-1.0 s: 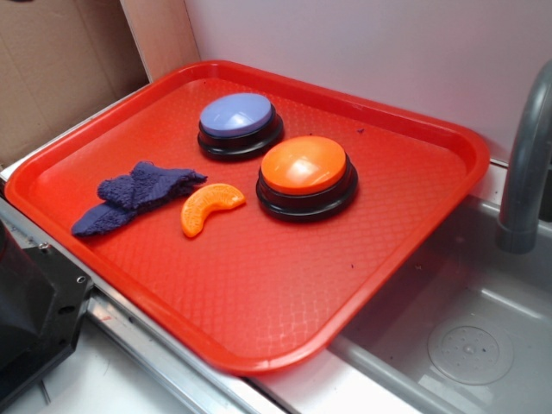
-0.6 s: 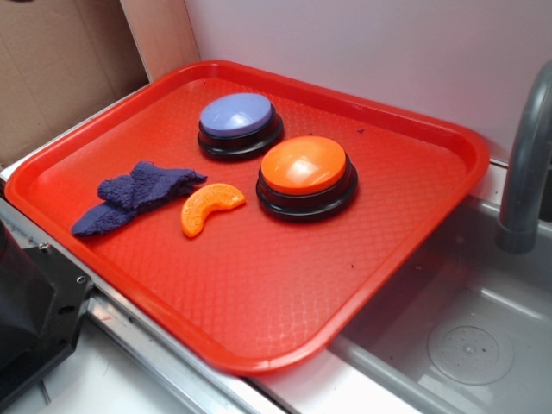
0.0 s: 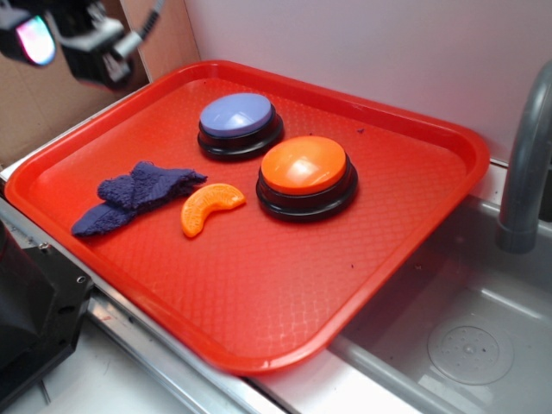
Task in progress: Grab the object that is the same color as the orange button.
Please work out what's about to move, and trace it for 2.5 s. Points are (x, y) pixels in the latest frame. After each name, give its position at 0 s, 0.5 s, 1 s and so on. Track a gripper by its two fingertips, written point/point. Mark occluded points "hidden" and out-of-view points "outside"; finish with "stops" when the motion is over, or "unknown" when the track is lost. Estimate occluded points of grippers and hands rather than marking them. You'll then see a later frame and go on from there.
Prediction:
toy orange slice: (210, 205) (210, 205) (210, 205) (202, 204) (194, 204) (187, 203)
robot's right gripper: (48, 62)/(109, 77) (126, 147)/(188, 162) (156, 193)/(217, 205) (169, 212)/(230, 221) (185, 220)/(228, 223) (185, 223)/(217, 225)

